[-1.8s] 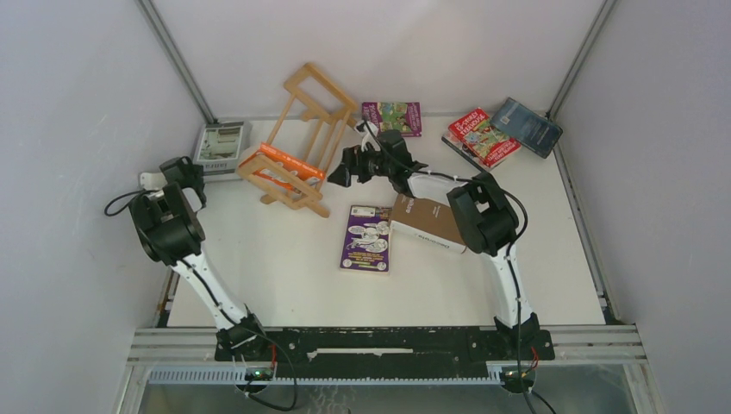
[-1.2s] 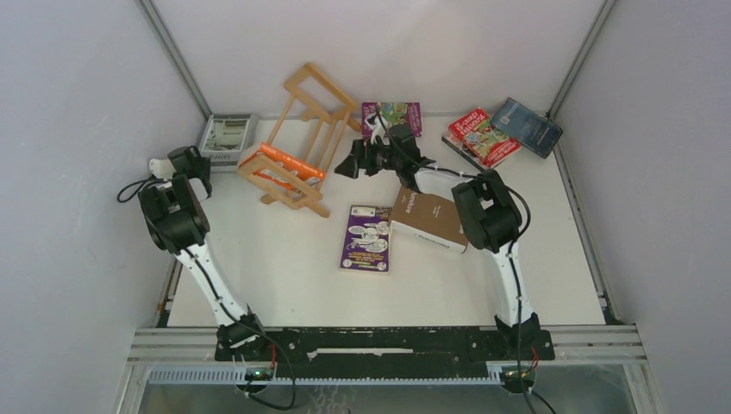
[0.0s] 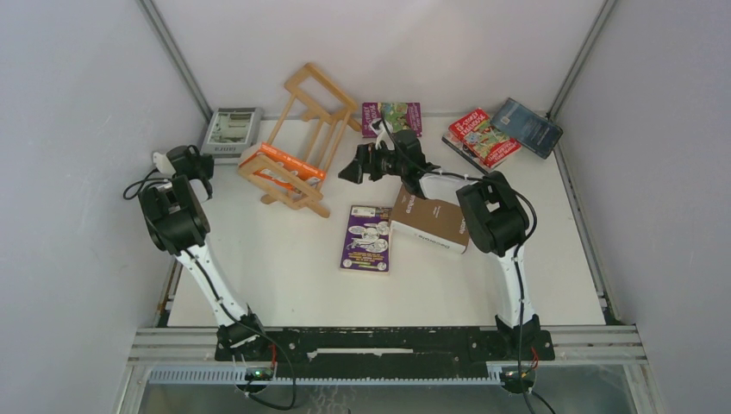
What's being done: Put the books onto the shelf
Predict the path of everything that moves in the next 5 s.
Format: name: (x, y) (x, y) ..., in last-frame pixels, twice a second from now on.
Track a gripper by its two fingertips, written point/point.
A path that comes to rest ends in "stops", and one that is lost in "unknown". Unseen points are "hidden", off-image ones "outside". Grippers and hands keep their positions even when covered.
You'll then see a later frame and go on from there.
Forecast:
robot's left gripper: (209, 156)/(209, 156) (209, 161)/(210, 154) (208, 155)/(209, 148) (209, 153)/(209, 153) (211, 152)/(211, 152) (197, 132)/(197, 132) (194, 135)/(194, 133) (205, 167)/(205, 156) (203, 165)/(203, 154) (203, 156)/(203, 146) (202, 148)/(202, 148)

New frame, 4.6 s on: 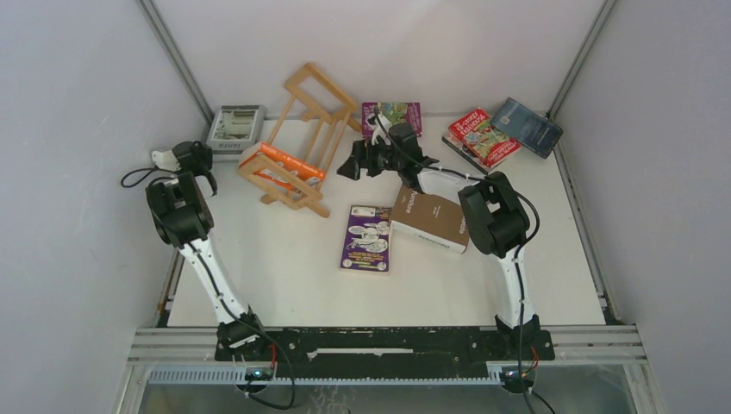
gray book: (235, 132) (239, 131) (236, 133) (222, 134) (215, 128) (210, 127) (211, 115) (220, 107) (244, 110) (260, 106) (288, 110)
robot's left gripper: (203, 153)/(203, 146) (203, 147)/(203, 147) (206, 148)/(206, 148) (193, 144)/(193, 144) (182, 132)/(182, 132) (177, 128)/(177, 128) (175, 117)/(175, 117) (183, 112)/(183, 112) (208, 117)/(208, 117) (221, 114)/(221, 114) (247, 116)/(247, 116)
robot's right gripper: (339, 170)/(357, 164) (342, 167)/(359, 161) (343, 173)/(360, 166) (344, 166)/(361, 159) (345, 165)/(362, 158) (342, 167)/(359, 160) (344, 159)/(362, 151) (354, 164)/(373, 157) (362, 171)/(381, 163) (373, 176)/(394, 168) (394, 174)/(413, 179)

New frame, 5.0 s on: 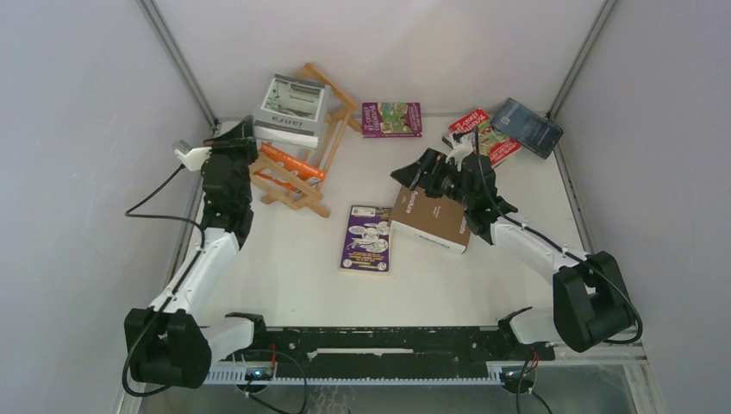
gray book: (290, 111) (320, 126) (339, 136) (345, 141) (343, 140) (343, 139) (345, 137) (351, 138) (355, 143) (356, 139) (351, 140)
robot's left gripper: (249, 117)/(249, 117) (278, 129)/(278, 129) (297, 133)/(297, 133) (306, 134)/(306, 134) (306, 134)/(306, 134) (307, 133)/(307, 133) (305, 131)/(305, 131) (310, 130)/(310, 130) (314, 136)/(314, 136) (314, 145)/(314, 144) (294, 153)/(293, 145)
robot's right gripper: (393, 173)/(412, 178) (387, 153)/(394, 165) (382, 138)/(381, 154) (377, 135)/(375, 152) (376, 135)/(375, 152) (377, 138)/(375, 155) (376, 143)/(375, 161) (372, 134)/(371, 151) (369, 137)/(368, 150) (369, 135)/(368, 140) (363, 132)/(363, 137)

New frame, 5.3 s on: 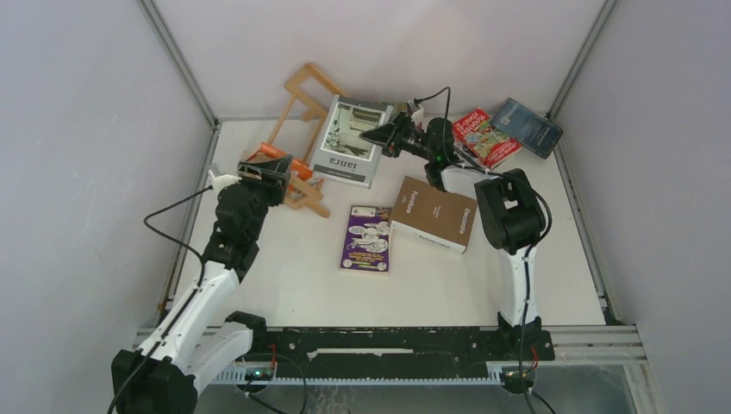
gray book: (351, 141) (351, 125) (351, 109) (350, 113) (351, 110) (349, 110) (338, 114) (320, 125) (318, 135) (313, 140) (313, 139)
wooden book shelf: (300, 142) (300, 142) (300, 142) (300, 142) (300, 142) (298, 149) (295, 159) (292, 174) (290, 183) (289, 190) (289, 190)
orange book: (286, 168) (286, 168) (286, 168) (286, 168) (286, 168) (279, 176) (272, 187) (266, 201) (264, 212) (262, 218) (262, 219)
robot's left gripper: (287, 171)/(289, 156) (282, 189)/(290, 173) (287, 195)/(298, 179) (295, 188)/(305, 174) (303, 187)/(308, 181) (297, 193)/(302, 187) (287, 208)/(293, 202) (280, 226)/(286, 220) (278, 240)/(284, 235) (278, 244)/(283, 239) (276, 246)/(282, 241)
robot's right gripper: (363, 133)/(364, 137) (362, 123)/(365, 125) (360, 103)/(363, 103) (359, 108)/(363, 108) (361, 104)/(365, 104) (358, 105)/(362, 105) (343, 110)/(347, 108) (322, 128)/(326, 122) (321, 137)/(326, 130) (315, 138)/(319, 131) (316, 139)/(324, 126)

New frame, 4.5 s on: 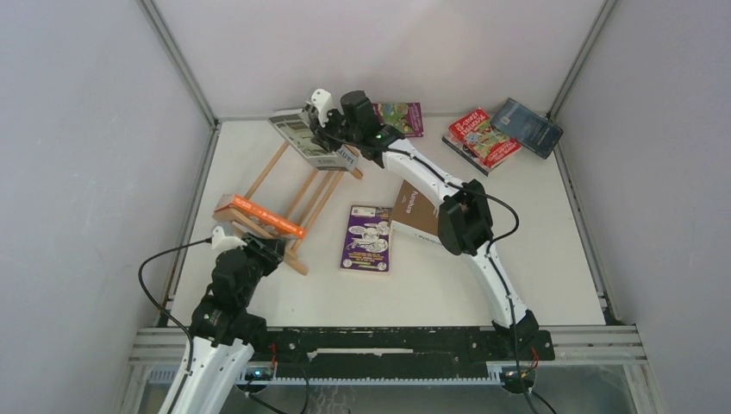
robot's left gripper: (277, 245)/(283, 239) (276, 247)/(282, 241) (271, 251)/(280, 240) (263, 252)/(277, 235) (247, 263)/(261, 244) (250, 263)/(264, 247) (253, 217)/(268, 201) (327, 156)/(351, 146) (363, 179)/(390, 179) (354, 188)/(379, 189) (355, 186)/(380, 189)
robot's right gripper: (315, 138)/(320, 130) (316, 140)/(324, 126) (316, 142)/(334, 119) (324, 124)/(349, 103) (361, 126)/(383, 123) (398, 189)/(422, 198) (419, 203)/(439, 217) (422, 215)/(439, 232) (416, 231)/(425, 254) (407, 222)/(410, 248) (411, 220)/(408, 245)

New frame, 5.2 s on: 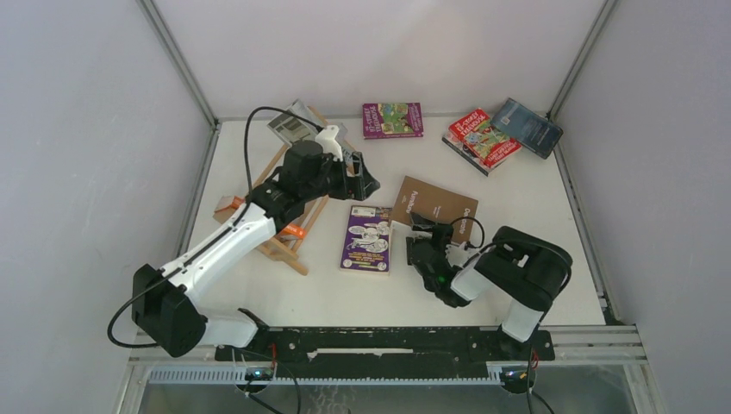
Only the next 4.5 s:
brown book: (434, 213) (435, 214) (441, 213) (440, 187) (410, 141) (339, 134) (314, 136) (305, 135) (306, 142) (306, 144)
robot's left gripper: (353, 181)/(378, 184) (346, 186)/(371, 189) (336, 185)/(361, 188) (322, 181)/(347, 179) (298, 166)/(324, 157) (269, 163)/(294, 146) (260, 166)/(285, 148) (259, 160)/(283, 140) (262, 159)/(285, 140) (264, 163)/(288, 144)
robot's right gripper: (412, 214)/(409, 237) (415, 213)/(412, 230) (426, 226)/(426, 236) (428, 208)/(436, 216) (405, 174)/(418, 175) (349, 163)/(362, 157) (323, 163)/(335, 154) (325, 153)/(335, 145) (328, 160)/(337, 151) (328, 160)/(337, 152)

